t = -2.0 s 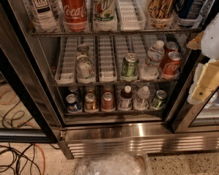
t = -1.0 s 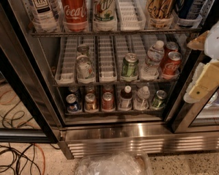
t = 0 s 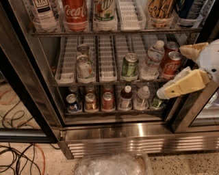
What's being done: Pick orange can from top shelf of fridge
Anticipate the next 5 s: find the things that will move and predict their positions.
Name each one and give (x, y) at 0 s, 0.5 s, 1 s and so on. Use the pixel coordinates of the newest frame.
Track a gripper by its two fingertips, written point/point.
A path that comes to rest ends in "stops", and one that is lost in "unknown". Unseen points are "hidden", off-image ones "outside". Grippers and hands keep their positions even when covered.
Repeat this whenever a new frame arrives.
robot gripper: (159, 94)/(181, 49) (157, 90)/(180, 47) (153, 85)/(182, 48) (149, 79)/(185, 52) (145, 73)/(189, 56) (155, 67)/(200, 54) (157, 65)/(204, 53) (161, 67)/(211, 50) (166, 72)/(218, 51) (161, 69)/(216, 44) (156, 66)/(214, 38)

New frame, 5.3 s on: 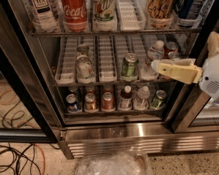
robot gripper: (153, 64)/(212, 34) (144, 48)/(203, 20) (138, 40)/(194, 13) (138, 38)/(193, 13) (140, 38)/(193, 15) (143, 35)/(197, 11) (147, 30)/(191, 11) (151, 24)/(184, 10) (151, 20)/(181, 7) (151, 16)/(179, 4) (146, 7)/(174, 0)

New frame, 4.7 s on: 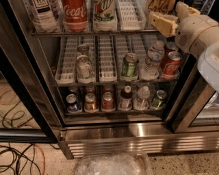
orange LaCroix can: (161, 8) (161, 7) (162, 7) (161, 7) (161, 7) (161, 4) (161, 0) (161, 1) (161, 6) (161, 11) (160, 19)
robot gripper: (151, 15)/(179, 4) (147, 6)/(174, 0) (148, 4)/(173, 0) (148, 4)/(172, 0) (147, 3)/(172, 0) (148, 2)/(173, 0) (150, 0)/(173, 0) (149, 1)/(175, 0) (147, 5)/(175, 0) (146, 11)/(175, 3) (145, 22)/(174, 11)

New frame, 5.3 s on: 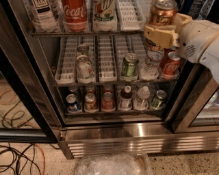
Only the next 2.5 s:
orange LaCroix can: (160, 25) (156, 28) (151, 32) (143, 38) (130, 54) (123, 68)
robot gripper: (145, 29)/(173, 16) (141, 33)/(169, 19) (136, 38)/(164, 22) (129, 46)/(156, 27) (115, 62)/(141, 40) (110, 78)/(133, 54)

